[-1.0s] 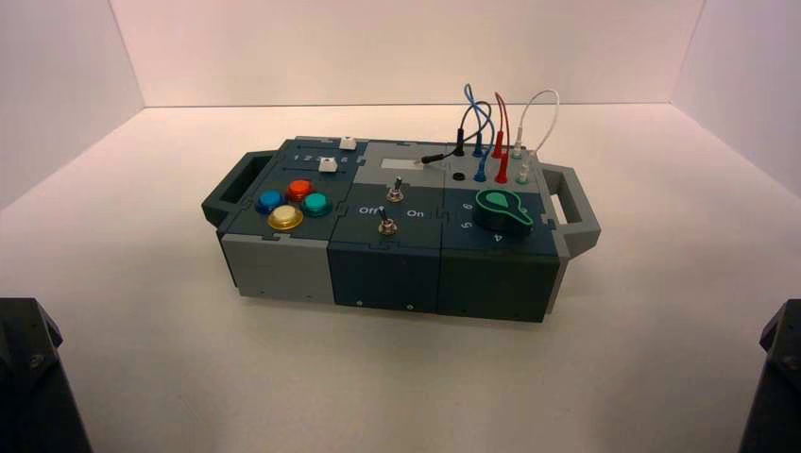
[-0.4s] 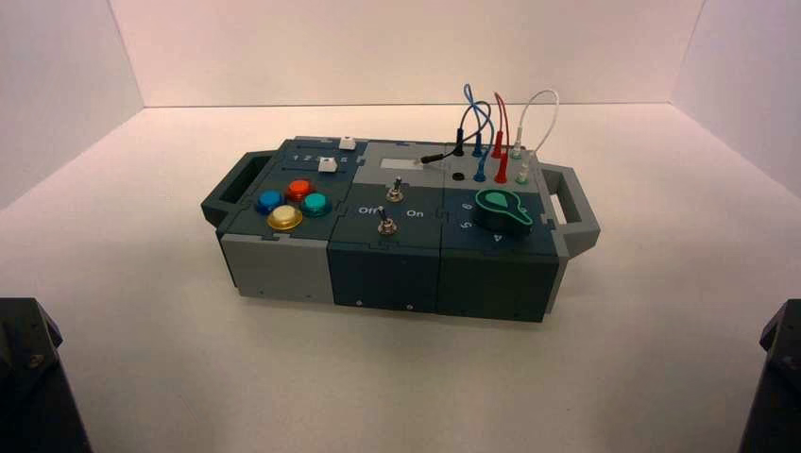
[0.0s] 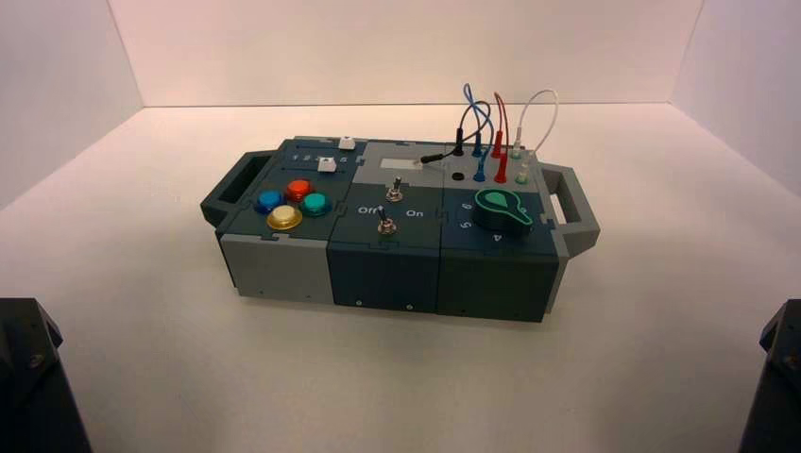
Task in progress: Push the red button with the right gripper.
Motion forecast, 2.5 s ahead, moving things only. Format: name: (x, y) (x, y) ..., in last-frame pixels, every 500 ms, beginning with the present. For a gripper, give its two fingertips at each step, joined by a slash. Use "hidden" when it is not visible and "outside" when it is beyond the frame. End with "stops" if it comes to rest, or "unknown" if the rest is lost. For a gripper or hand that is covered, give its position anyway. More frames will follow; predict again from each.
robot's left gripper: outside (163, 8)/(164, 8) (146, 45)/(146, 45) (137, 49)/(138, 49) stops
robot's right gripper: outside outside (369, 93)/(369, 93) (307, 150)/(308, 150) (293, 180)/(294, 180) (288, 201)/(288, 201)

